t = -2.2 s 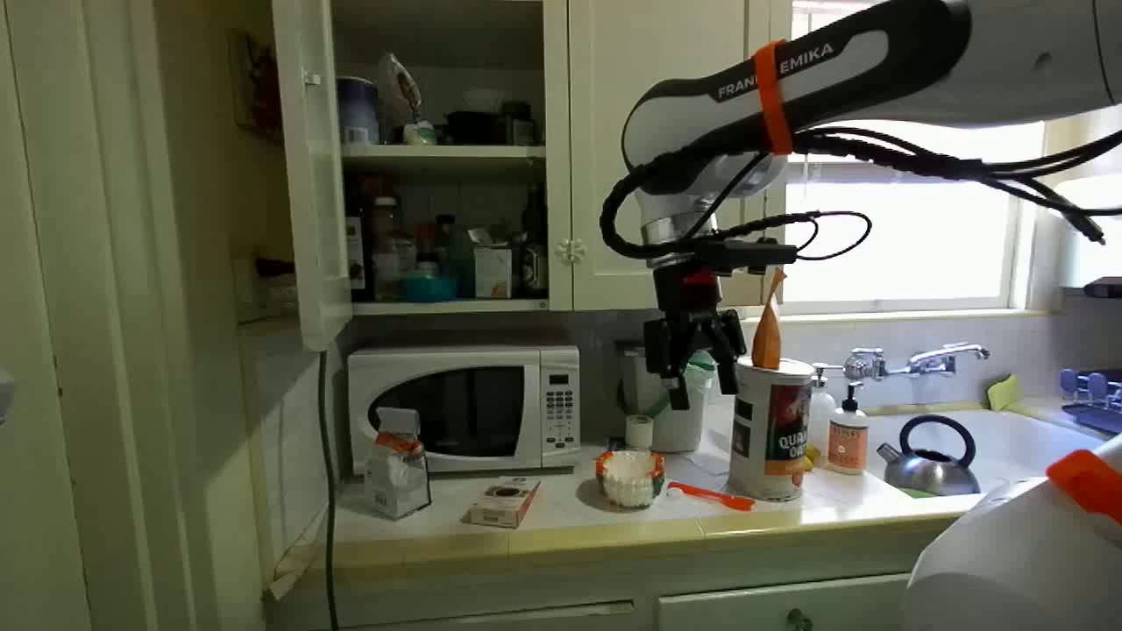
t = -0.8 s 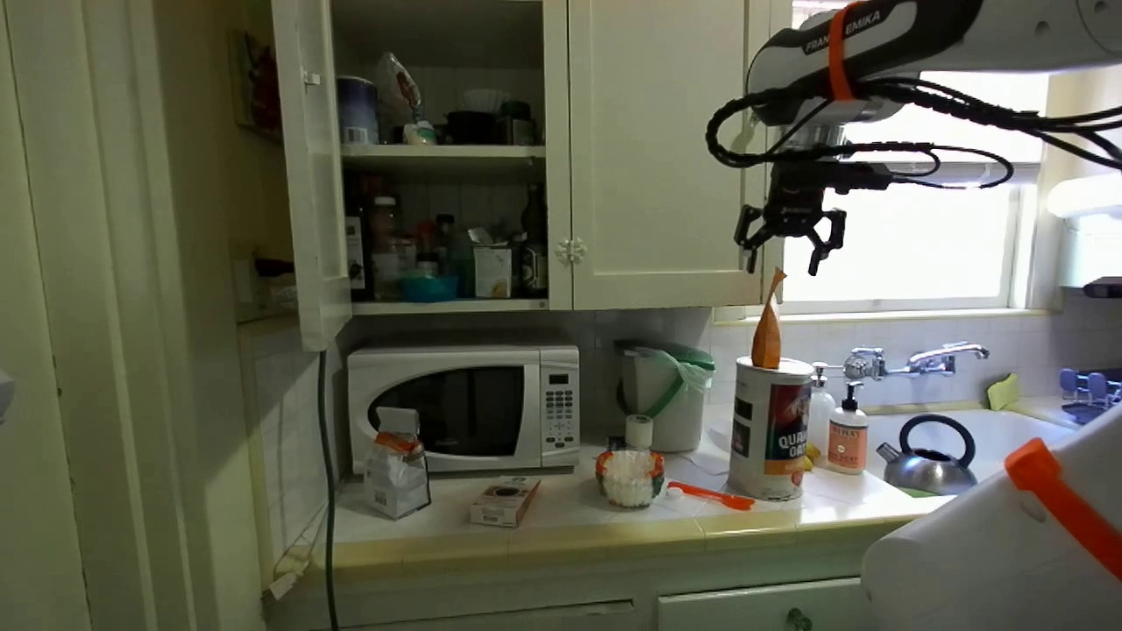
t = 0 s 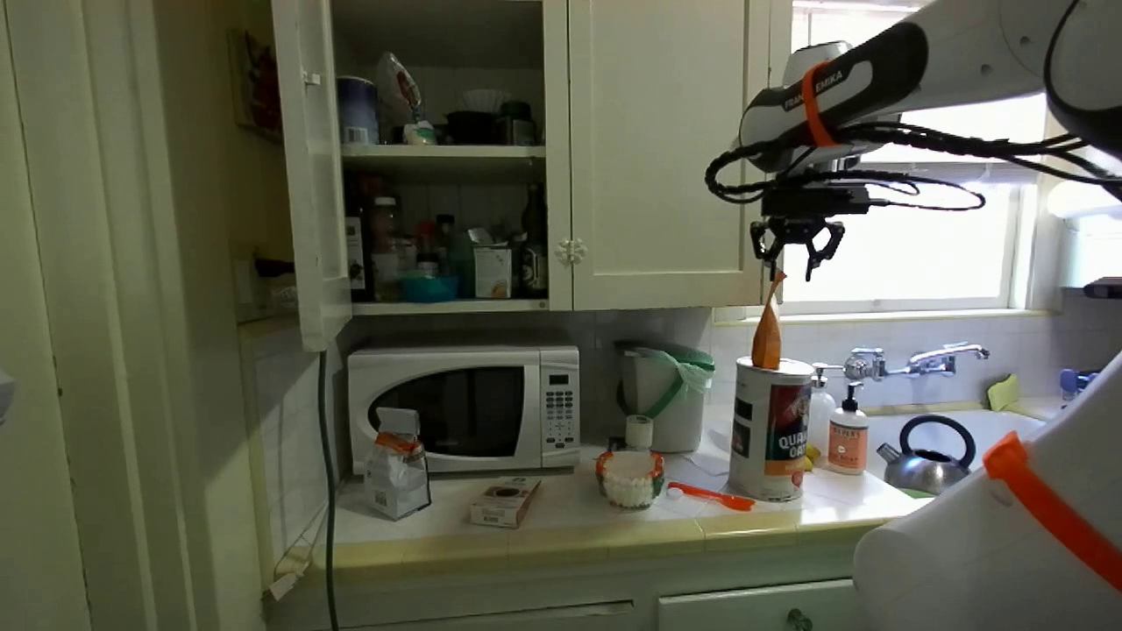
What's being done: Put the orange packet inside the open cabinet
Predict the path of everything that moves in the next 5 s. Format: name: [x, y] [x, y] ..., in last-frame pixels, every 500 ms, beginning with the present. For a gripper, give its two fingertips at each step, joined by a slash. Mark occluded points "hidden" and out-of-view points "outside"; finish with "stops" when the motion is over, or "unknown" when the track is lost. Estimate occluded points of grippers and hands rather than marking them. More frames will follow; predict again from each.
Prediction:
orange packet: [768, 326] [768, 324] [773, 294] [734, 271] [657, 217] [637, 198] [559, 124] [542, 89] [516, 85] [471, 82] [484, 79]
gripper: [809, 280]/[775, 279] [777, 286]/[769, 286] [776, 253]/[776, 253] [748, 231]/[747, 231] [678, 166]/[678, 166] [669, 159]/[669, 159] [590, 87]/[589, 87] [560, 48]/[559, 48] [545, 54]/[544, 54] [501, 51]/[501, 51] [513, 46]/[513, 46]

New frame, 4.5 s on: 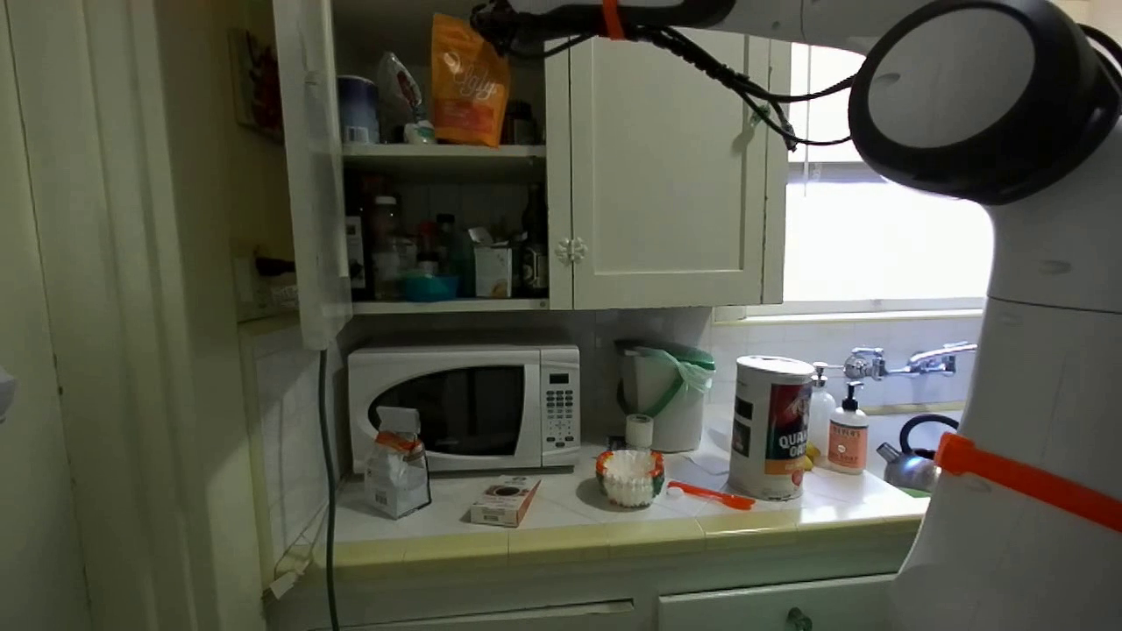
orange packet: [470, 82] [483, 79] [490, 81] [487, 89] [487, 95] [492, 96] [494, 96] stops
gripper: [502, 53]/[501, 53] [514, 46]/[513, 46] [511, 36]/[511, 36] [506, 51]/[505, 51] [511, 66]/[511, 67] [524, 73]/[524, 73] [525, 74]/[504, 75] [499, 85]/[458, 84] [480, 109]/[466, 108] [474, 109]/[467, 108] [476, 124]/[476, 124]

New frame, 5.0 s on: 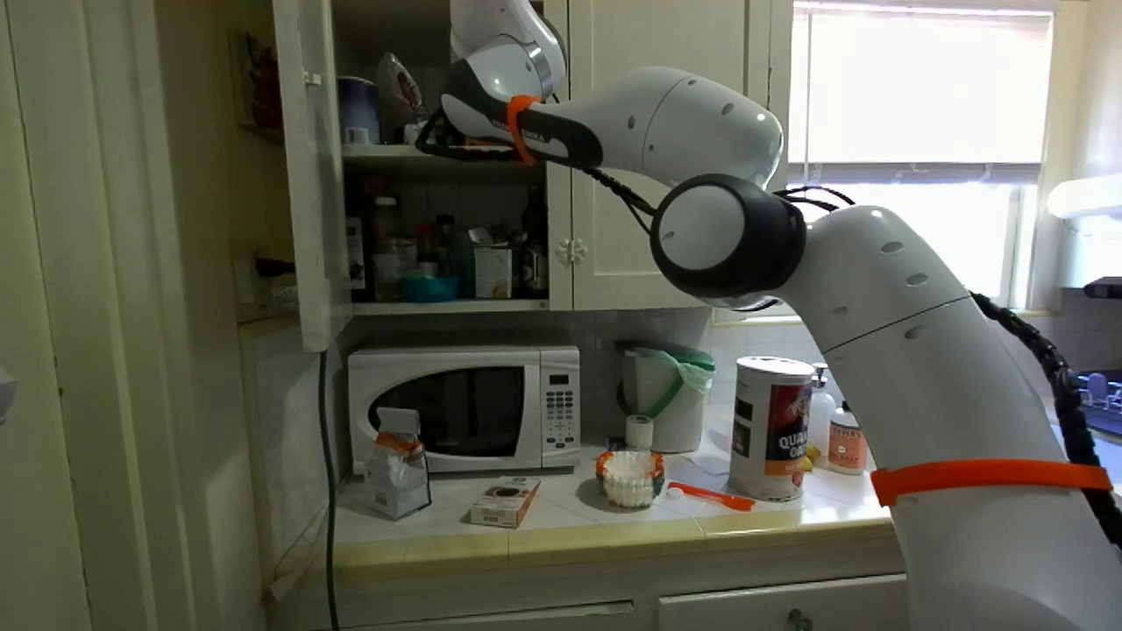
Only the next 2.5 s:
gripper: [476, 124]/[476, 124] [487, 138]/[486, 138] [497, 147]/[497, 147] [488, 116]/[487, 116] [503, 94]/[496, 93] [561, 94]/[526, 80]

